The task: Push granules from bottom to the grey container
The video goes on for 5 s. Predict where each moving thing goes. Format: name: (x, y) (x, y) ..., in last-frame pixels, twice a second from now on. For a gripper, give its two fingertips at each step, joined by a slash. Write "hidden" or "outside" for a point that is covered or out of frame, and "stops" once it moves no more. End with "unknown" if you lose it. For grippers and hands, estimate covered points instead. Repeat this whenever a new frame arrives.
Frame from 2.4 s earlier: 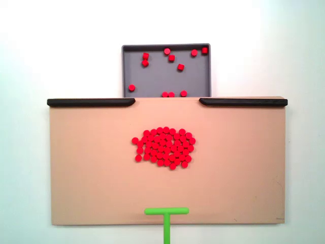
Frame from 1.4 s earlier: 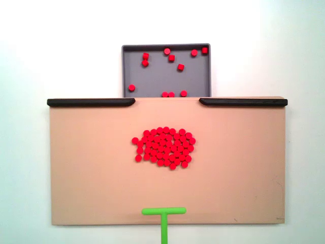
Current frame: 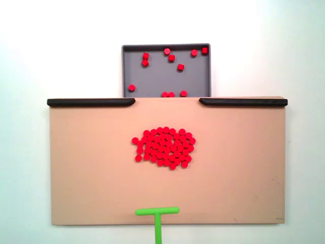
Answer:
green T-shaped pusher with brown handle: (158, 237) (159, 237) (159, 237) (162, 229) (168, 215) (169, 207) (166, 210) (165, 209) (165, 205) (165, 202) (165, 199)
black robot gripper: outside outside outside outside (160, 232)/(180, 233) (159, 229)/(179, 230) (156, 231)/(176, 232) (156, 230)/(175, 231) (155, 226)/(175, 226) (156, 222)/(175, 223) (156, 219)/(176, 219)

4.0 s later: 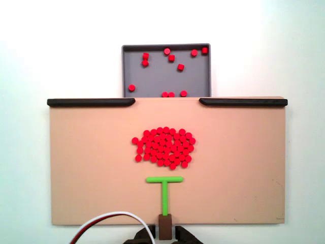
green T-shaped pusher with brown handle: (165, 205) (165, 202) (165, 199) (166, 194) (167, 185) (167, 176) (168, 168) (167, 162) (167, 159) (168, 173) (169, 217)
pile of red granules: (165, 147) (165, 147) (165, 147) (165, 146) (165, 142) (165, 138) (166, 134) (166, 131) stops
black robot gripper: (155, 226)/(175, 226) (156, 222)/(175, 223) (156, 219)/(176, 219) (157, 214)/(176, 215) (157, 205)/(177, 206) (158, 196)/(177, 196) (159, 187)/(178, 188) (158, 182)/(177, 183) (158, 179)/(177, 180) (157, 197)/(179, 198) (159, 242)/(183, 241)

